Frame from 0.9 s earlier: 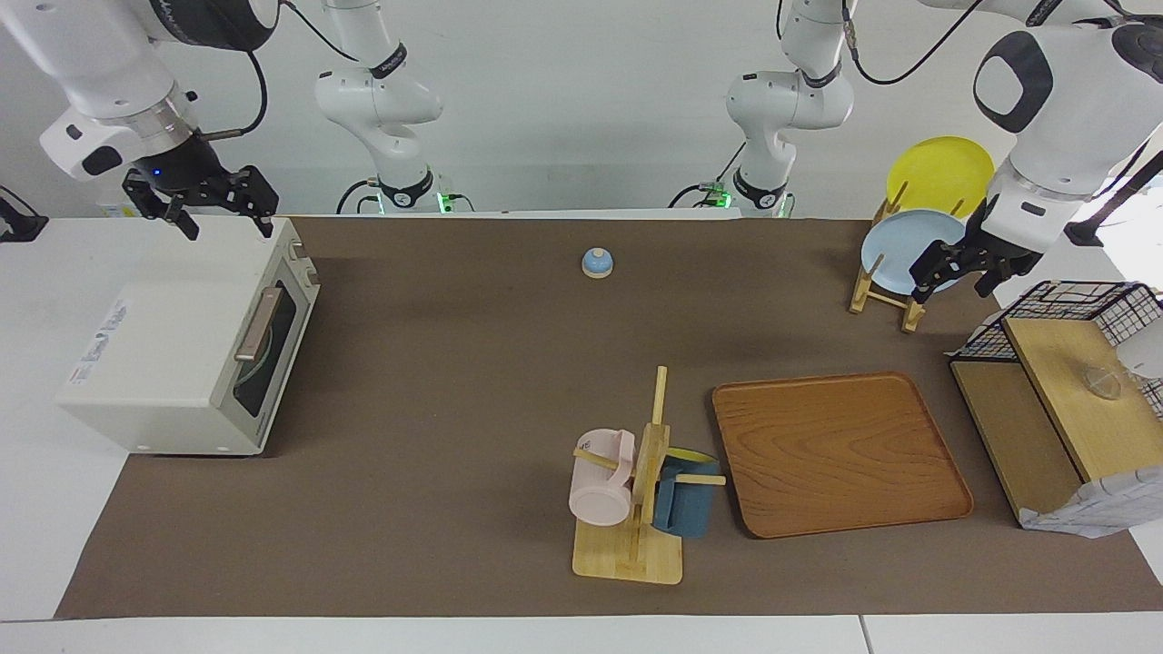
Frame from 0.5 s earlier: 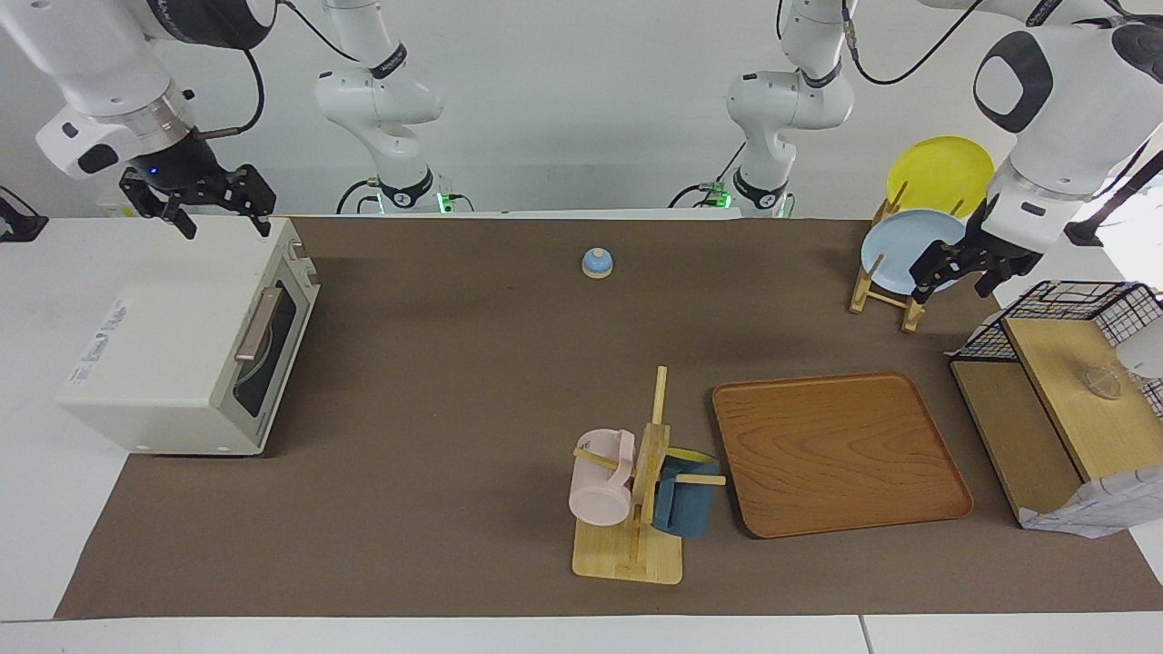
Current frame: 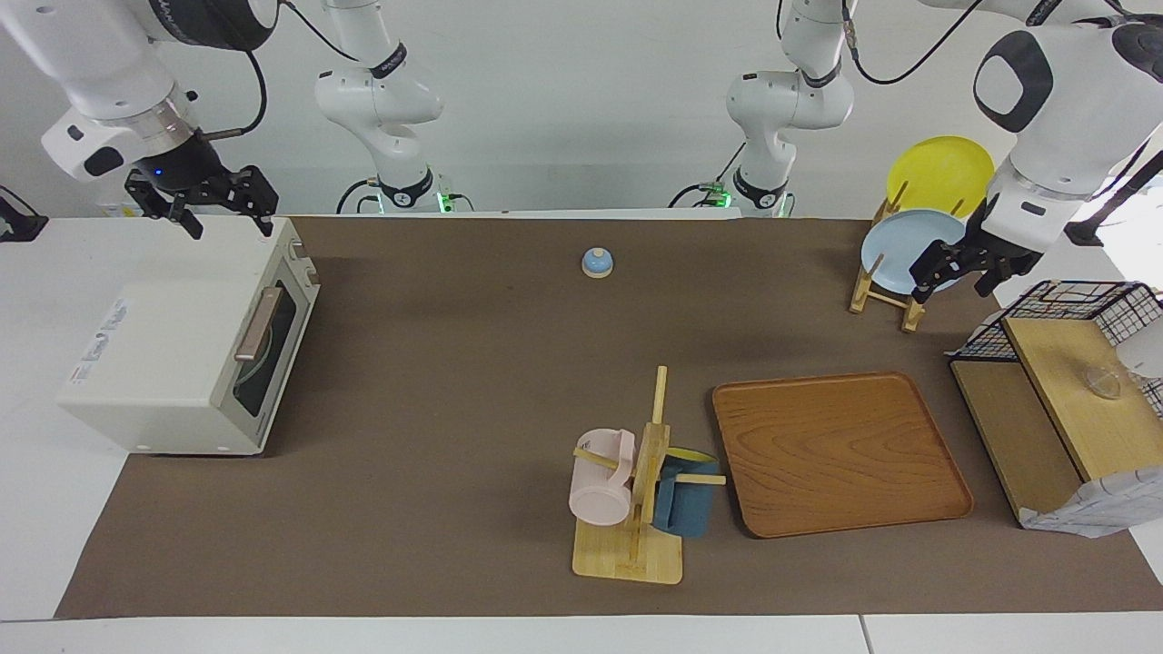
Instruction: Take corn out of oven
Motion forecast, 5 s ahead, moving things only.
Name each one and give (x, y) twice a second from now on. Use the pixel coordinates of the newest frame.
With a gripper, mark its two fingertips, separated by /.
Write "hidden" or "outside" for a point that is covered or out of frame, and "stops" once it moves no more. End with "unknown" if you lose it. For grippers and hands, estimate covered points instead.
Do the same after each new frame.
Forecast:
oven door with glass window: (271, 345) (271, 345) (271, 345) (271, 345) (296, 359) (322, 373) stops
light green plate: hidden hidden hidden hidden (269, 356) (269, 356) (269, 356) (269, 356) (269, 356) (273, 356) (306, 355)
yellow corn cob: hidden hidden hidden hidden (249, 345) (261, 347) (267, 349) (267, 349) (267, 349) (271, 348) (299, 345)
robot's right gripper: (200, 234)/(266, 232) (261, 287)/(274, 286) (261, 307)/(261, 307) (266, 319)/(267, 319) (324, 338)/(324, 338) (378, 377)/(378, 377) (409, 380)/(413, 380) (315, 336)/(344, 344) (311, 349)/(338, 354) (317, 353)/(335, 355) (328, 350)/(330, 350)

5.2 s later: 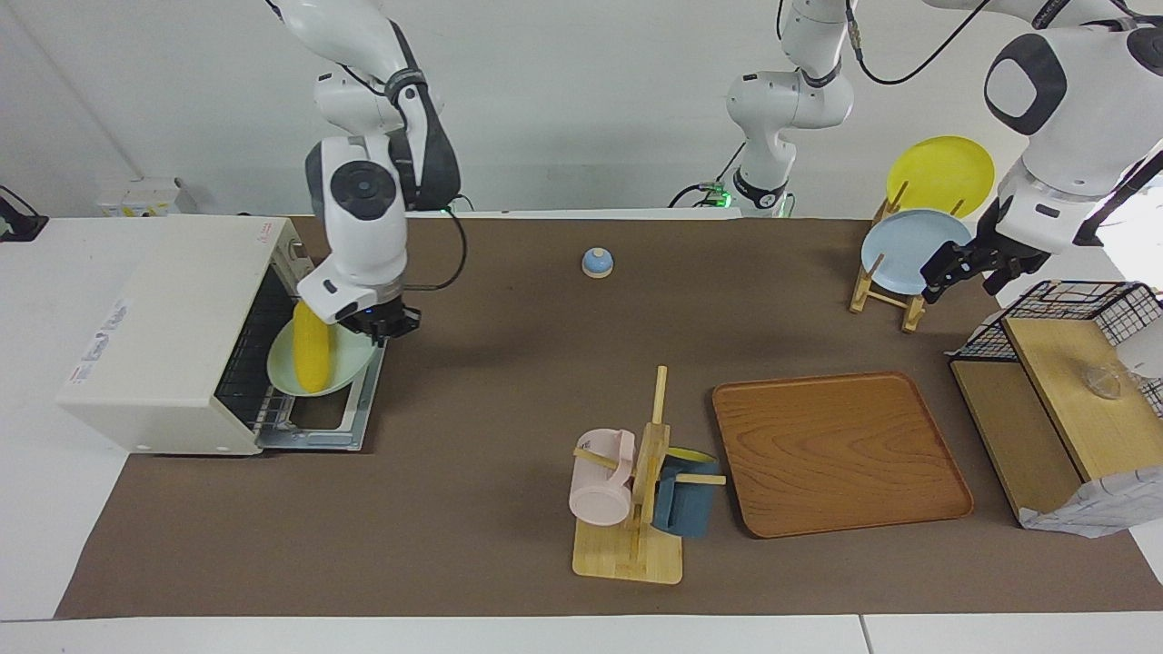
oven door with glass window: (329, 376) (329, 376) (329, 376) (329, 376) (329, 376) (329, 376) (328, 375) (313, 364) (275, 345) stops
light green plate: (320, 354) (465, 363) (607, 371) stops
yellow corn cob: (311, 343) (457, 354) (600, 365) (620, 369) (620, 369) (623, 370) (654, 374) (775, 403) (862, 455) (845, 463) (841, 463)
robot's left gripper: (933, 298)/(991, 288) (939, 295)/(994, 284) (902, 311)/(956, 302) (753, 346)/(803, 339) (656, 371)/(702, 368) (594, 361)/(640, 362) (617, 370)/(643, 368) (792, 404)/(818, 400) (846, 458)/(873, 452) (857, 446)/(909, 434) (934, 297)/(991, 286)
robot's right gripper: (377, 344)/(379, 344) (580, 355)/(581, 356) (650, 377)/(657, 379) (573, 378)/(597, 385) (389, 379)/(391, 380) (387, 386)/(387, 386) (382, 387)/(383, 387) (363, 370)/(364, 370) (258, 321)/(260, 322) (229, 270)/(265, 272) (218, 241)/(283, 240)

